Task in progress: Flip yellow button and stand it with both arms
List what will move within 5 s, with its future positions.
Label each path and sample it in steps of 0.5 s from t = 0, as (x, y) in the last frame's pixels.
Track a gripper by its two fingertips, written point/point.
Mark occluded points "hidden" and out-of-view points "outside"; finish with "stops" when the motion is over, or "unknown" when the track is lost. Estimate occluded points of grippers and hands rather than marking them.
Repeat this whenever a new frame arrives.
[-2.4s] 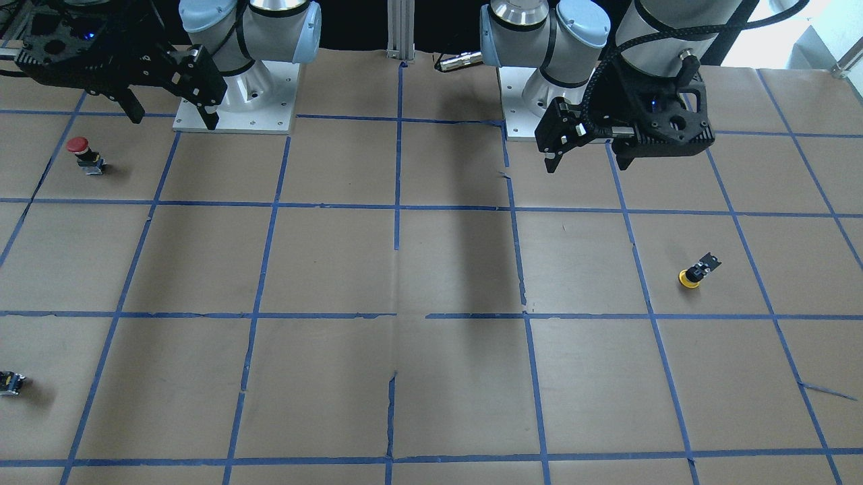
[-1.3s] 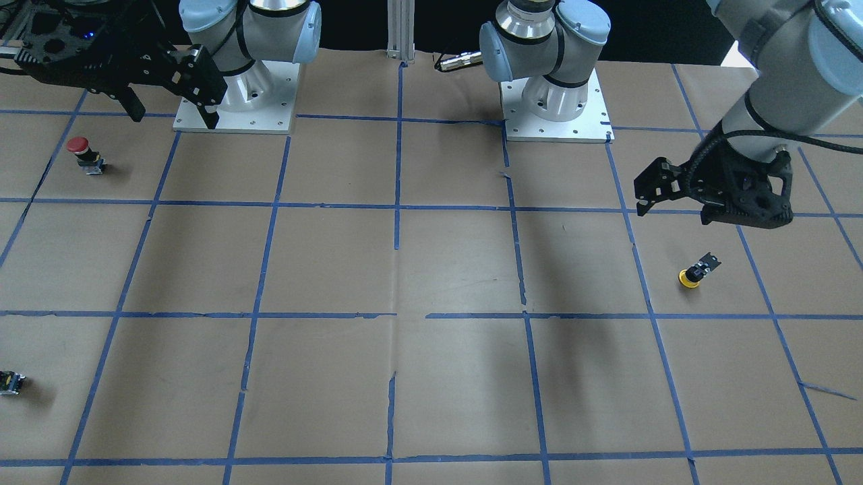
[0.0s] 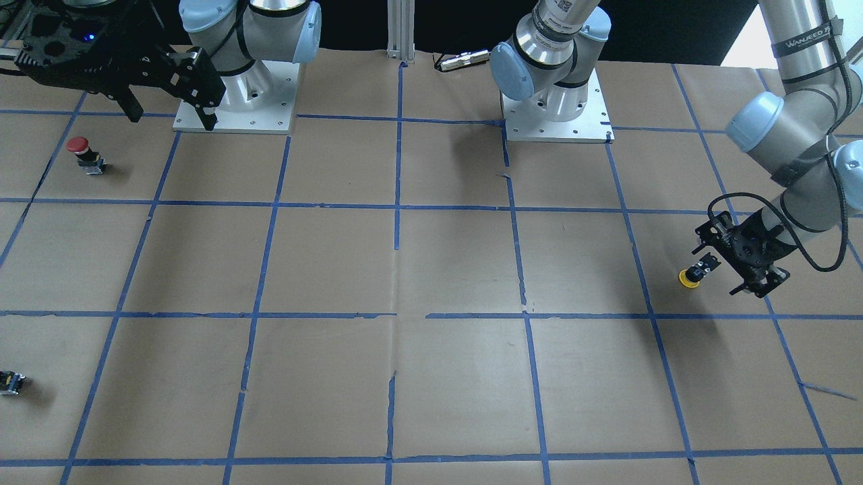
yellow push button: (699, 271) (699, 271) (697, 271) (692, 272) (600, 233) (501, 191) (437, 155) (397, 131) (385, 122) (383, 117) (382, 115)
robot's left gripper: (731, 288)/(696, 251) (721, 283)/(690, 248) (712, 277)/(693, 255) (706, 274)/(695, 261) (640, 247)/(628, 234) (524, 195)/(516, 181) (439, 153)/(433, 134) (407, 133)/(403, 112) (398, 125)/(394, 103) stops
robot's right gripper: (209, 125)/(142, 118) (209, 126)/(142, 119) (215, 122)/(148, 116) (226, 111)/(163, 104) (224, 124)/(162, 115) (260, 153)/(219, 133) (293, 153)/(277, 126) (310, 134)/(307, 101) (333, 135)/(333, 98) (347, 136)/(345, 97) (352, 135)/(351, 95)

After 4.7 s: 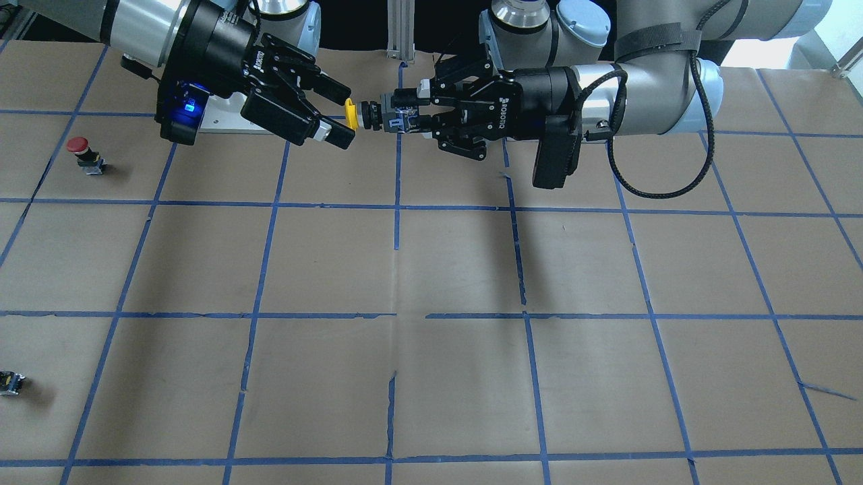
yellow push button: (382, 115) (382, 115) (382, 115) (382, 115) (349, 141) (303, 167) (225, 188) (150, 207) (86, 224) (56, 236) (46, 245)
robot's left gripper: (396, 122)/(393, 100) (396, 123)/(393, 100) (396, 123)/(393, 100) (398, 128)/(394, 96) (413, 142)/(405, 81) (444, 160)/(422, 115) (501, 189)/(461, 166) (546, 200)/(498, 192) (544, 202)/(490, 196) (537, 196)/(480, 193) (533, 194)/(472, 192)
robot's right gripper: (351, 136)/(349, 96) (354, 133)/(354, 95) (362, 126)/(361, 107) (361, 126)/(360, 107) (344, 138)/(344, 120) (294, 172)/(284, 162) (220, 194)/(200, 189) (137, 213)/(114, 208) (79, 228)/(55, 226) (57, 234)/(31, 232) (48, 243)/(23, 242)

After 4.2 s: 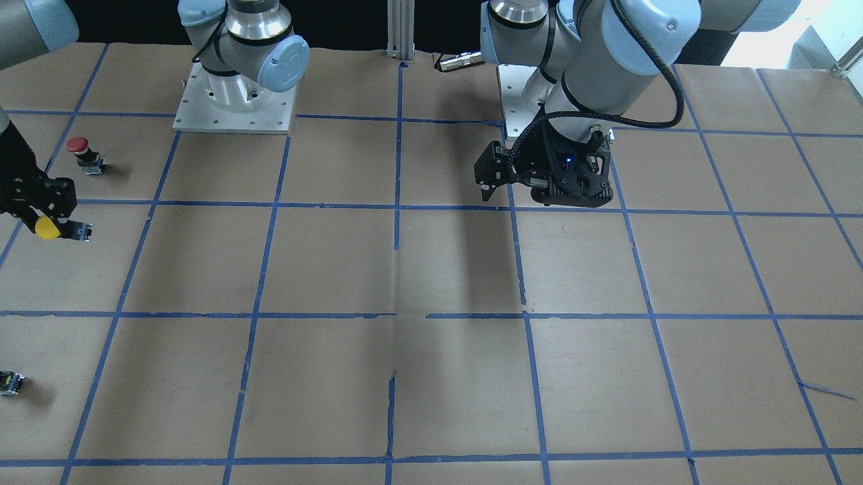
yellow push button: (62, 230) (52, 240) (42, 249) (32, 258) (40, 259) (46, 259) (49, 259) (51, 260) (53, 256) stops
robot's left gripper: (542, 200)/(486, 196) (533, 193)/(475, 191) (533, 195)/(472, 193) (533, 194)/(472, 192) (534, 195)/(473, 193) (535, 195)/(474, 193) (545, 188)/(483, 186) (589, 174)/(526, 172) (613, 165)/(549, 163) stops
robot's right gripper: (67, 231)/(41, 230) (54, 236)/(28, 235) (41, 249)/(16, 249) (38, 258)/(13, 258) (48, 258)/(24, 258) (52, 258)/(29, 258) (54, 258)/(30, 258) (57, 260)/(33, 260) (63, 257)/(29, 257) (62, 239)/(10, 238) (24, 218)/outside

